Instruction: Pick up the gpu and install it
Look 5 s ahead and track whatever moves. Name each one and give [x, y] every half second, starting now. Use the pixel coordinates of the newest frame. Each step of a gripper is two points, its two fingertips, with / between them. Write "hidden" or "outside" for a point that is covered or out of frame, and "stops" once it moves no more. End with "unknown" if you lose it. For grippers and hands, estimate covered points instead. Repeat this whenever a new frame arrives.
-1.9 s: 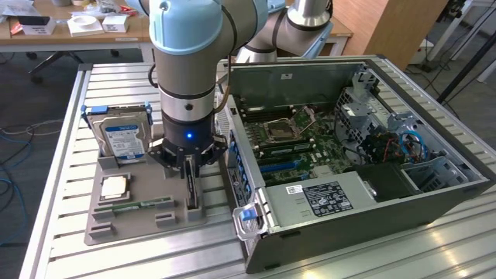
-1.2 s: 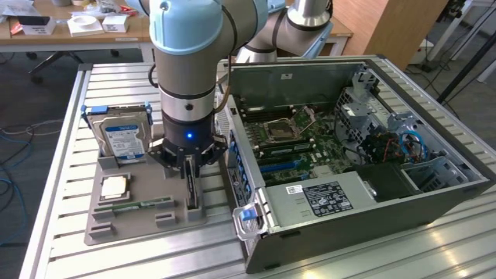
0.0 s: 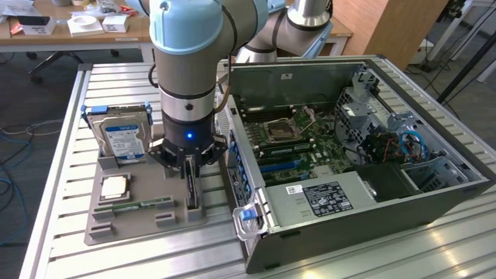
graphics card: [191, 177] [191, 177] [191, 177] [191, 177] [191, 177] [191, 177] [191, 174] [190, 168] [190, 161] [189, 152] [188, 144]
gripper: [196, 175]/[183, 176] [194, 175]/[185, 176] [194, 175]/[185, 176] [194, 175]/[185, 176] [193, 175]/[185, 176] [193, 175]/[185, 176] [193, 172]/[185, 173] [193, 166]/[184, 167] [192, 159]/[183, 160] [192, 152]/[183, 153] [191, 144]/[182, 144]

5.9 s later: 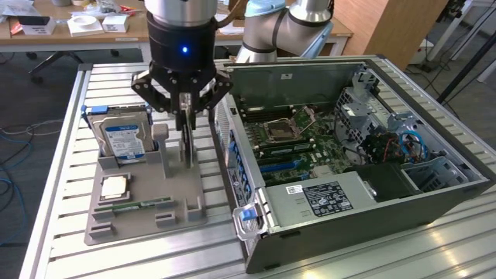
graphics card: [187, 129] [186, 121] [185, 113] [184, 105] [184, 99] [184, 96] [186, 95] [188, 95] [196, 94] [205, 93] [216, 92]
gripper: [190, 127]/[180, 127] [190, 117]/[179, 117] [189, 107]/[178, 108] [189, 99]/[177, 99] [188, 93]/[176, 93] [188, 89]/[176, 89] [188, 89]/[176, 89] [192, 89]/[180, 89] [199, 88]/[187, 89] [207, 88]/[195, 88] [217, 87]/[206, 87]

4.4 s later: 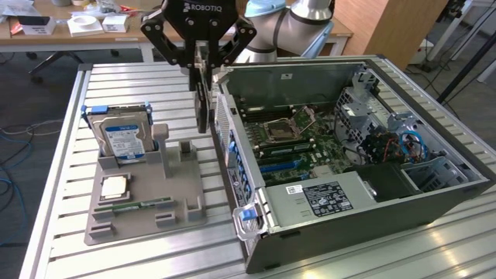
graphics card: [202, 93] [214, 92] [225, 91] [240, 89] [255, 88] [270, 87] [284, 85] [295, 84] [305, 83] [316, 82] [326, 81]
gripper: [205, 88]/[194, 88] [214, 87]/[203, 87] [228, 86]/[217, 86] [242, 85]/[232, 85] [257, 84]/[246, 84] [271, 83]/[261, 83] [284, 82]/[275, 82] [297, 81]/[288, 81] [310, 80]/[301, 80] [322, 79]/[313, 79] [333, 78]/[325, 78]

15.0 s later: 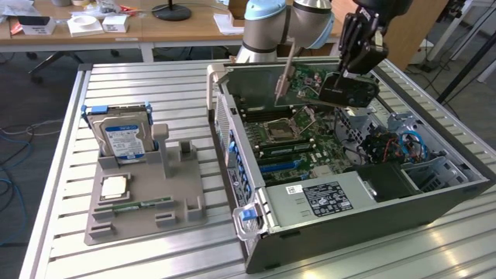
graphics card: [327, 85] [327, 87] [327, 88] [327, 88] [328, 88] [328, 89] [329, 90] [328, 90] [328, 92] [326, 96] [324, 100]
gripper: [338, 82]/[340, 88] [338, 83]/[341, 89] [338, 84]/[341, 90] [338, 84]/[341, 90] [338, 84]/[341, 90] [339, 85]/[343, 90] [339, 85]/[343, 91] [339, 86]/[343, 92] [338, 87]/[343, 92] [336, 91]/[340, 96] [334, 95]/[338, 100]

